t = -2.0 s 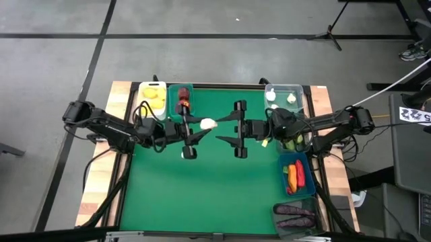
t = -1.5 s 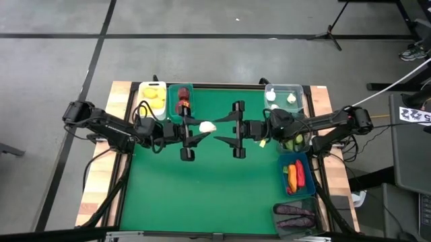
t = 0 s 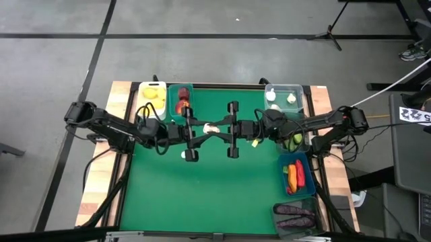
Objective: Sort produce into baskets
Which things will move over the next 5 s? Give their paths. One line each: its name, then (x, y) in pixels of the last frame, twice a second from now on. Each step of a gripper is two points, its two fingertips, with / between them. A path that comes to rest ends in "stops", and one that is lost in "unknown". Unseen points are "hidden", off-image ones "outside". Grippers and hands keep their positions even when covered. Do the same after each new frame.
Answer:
large white garlic bulb: (211, 128) (211, 128) (223, 108) hidden hidden (269, 102) stops
pointed white garlic bulb: hidden hidden hidden hidden hidden (184, 134) hidden hidden hidden (194, 128) (206, 118)
robot's left gripper: (212, 124)/(214, 133) (213, 125)/(215, 138) (206, 114)/(212, 130) (203, 117)/(210, 130) (202, 120)/(208, 133) (187, 129)/(195, 141) (180, 127)/(191, 135) (175, 130)/(186, 135) (181, 133)/(187, 137) (193, 130)/(198, 133) (208, 121)/(211, 127)
robot's right gripper: (207, 132)/(207, 126) (208, 129)/(208, 123) (216, 106)/(219, 102) (258, 83)/(262, 81) (272, 95)/(277, 93) (265, 97)/(278, 93) (265, 98)/(277, 94) (265, 99)/(278, 95) (265, 99)/(277, 95) (264, 94)/(276, 90) (259, 98)/(259, 86)

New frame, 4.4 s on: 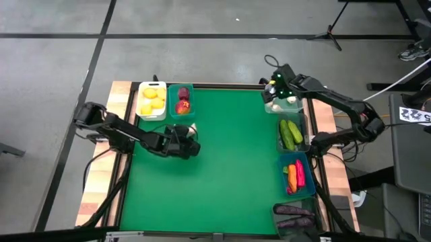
pointed white garlic bulb: (191, 130) (204, 120) (209, 117) (210, 117) (210, 118) (210, 118) (211, 116) (222, 111) (250, 104) (277, 96) (277, 98)
robot's left gripper: (190, 131)/(194, 135) (208, 125)/(211, 130) (208, 114)/(209, 121) (211, 118)/(212, 125) (210, 119)/(211, 126) (210, 119)/(211, 126) (213, 120)/(214, 128) (210, 113)/(216, 124) (208, 118)/(214, 128) (207, 120)/(213, 130) (205, 136)/(209, 147)
robot's right gripper: (265, 96)/(277, 92) (259, 91)/(262, 82) (250, 116)/(247, 100) (222, 121)/(218, 103) (210, 126)/(205, 108) (208, 123)/(205, 113) (207, 122)/(205, 115) (214, 104)/(214, 98) (272, 76)/(278, 73) (280, 92)/(287, 90) (274, 92)/(287, 89)

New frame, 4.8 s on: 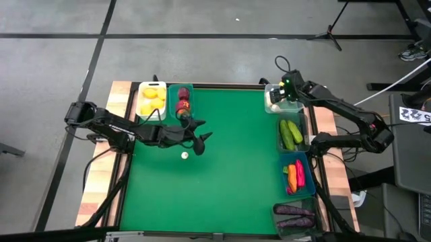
small white garlic bulb: (185, 155) (185, 155) (185, 155) (185, 155) (186, 155) (192, 151) (203, 147) (205, 143) stops
robot's left gripper: (207, 123)/(212, 132) (192, 140)/(197, 150) (182, 147)/(187, 156) (185, 151)/(190, 159) (186, 151)/(189, 155) (193, 149)/(196, 153) (208, 146)/(207, 152) (209, 142)/(209, 148) stops
robot's right gripper: (276, 93)/(288, 90) (272, 94)/(285, 91) (272, 94)/(285, 91) (271, 95)/(284, 92) (270, 96)/(282, 93) (260, 95)/(264, 89) (243, 125)/(242, 109) (218, 135)/(218, 119) (205, 144)/(204, 128) (202, 149)/(202, 133) (202, 148)/(201, 133)

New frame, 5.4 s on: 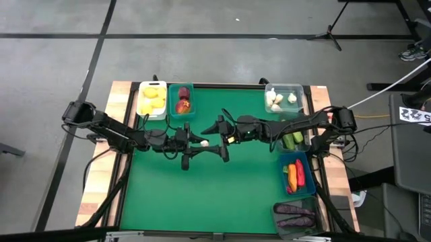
small white garlic bulb: (205, 143) (205, 143) (205, 143) (204, 143) hidden hidden hidden hidden (275, 102) stops
robot's left gripper: (209, 142)/(209, 148) (209, 142)/(209, 148) (209, 142)/(209, 147) (208, 140)/(209, 150) (206, 138)/(208, 148) (205, 138)/(208, 149) (205, 138)/(208, 149) (202, 134)/(203, 146) (165, 119)/(161, 133) (167, 132)/(162, 144) (167, 144)/(159, 156)
robot's right gripper: (201, 149)/(201, 134) (201, 144)/(201, 138) (201, 142)/(201, 140) (201, 142)/(201, 140) (225, 113)/(226, 112) (271, 92)/(273, 91) (275, 97)/(281, 95) (265, 95)/(275, 90) (300, 108)/(304, 95) (286, 124)/(285, 112) (271, 137)/(270, 126)

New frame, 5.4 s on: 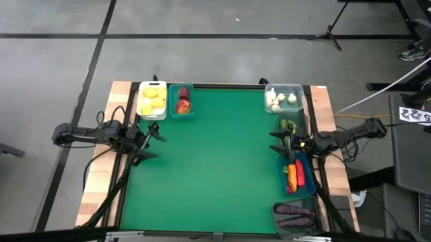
robot's left gripper: (166, 145)/(158, 157) (170, 123)/(171, 135) stops
robot's right gripper: (269, 147)/(269, 135) (267, 142)/(271, 131) (267, 141)/(271, 130) (281, 160)/(274, 144) (273, 154)/(271, 139) stops

